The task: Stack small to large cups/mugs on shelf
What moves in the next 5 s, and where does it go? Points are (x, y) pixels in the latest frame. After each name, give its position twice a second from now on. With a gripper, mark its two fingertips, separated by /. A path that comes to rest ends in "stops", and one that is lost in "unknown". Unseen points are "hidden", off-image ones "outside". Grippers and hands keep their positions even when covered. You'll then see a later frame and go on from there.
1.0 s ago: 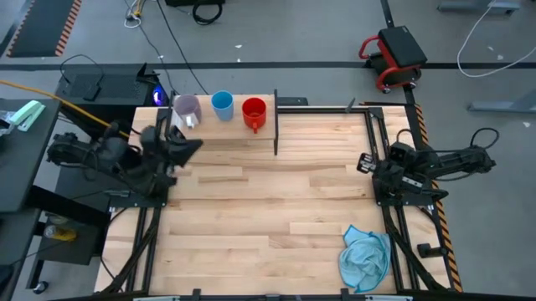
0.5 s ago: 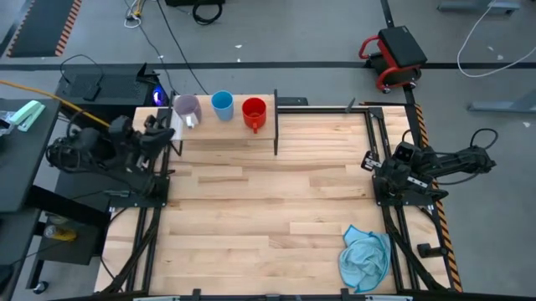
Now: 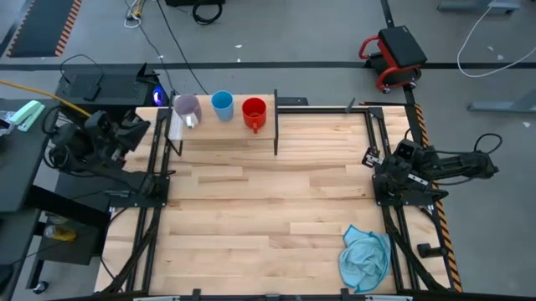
robot's left gripper: (153, 123)/(152, 125) (144, 122)/(144, 123) (141, 123)/(140, 124) (151, 134)/(150, 136) (181, 158)/(181, 159) (203, 176)/(202, 177) (207, 180)/(207, 182) stops
robot's right gripper: (388, 169)/(387, 169) (456, 169)/(455, 169) (494, 174)/(494, 173) (449, 158)/(449, 157) (392, 164)/(391, 164) (350, 173)/(349, 172) (339, 179)/(339, 179) stops

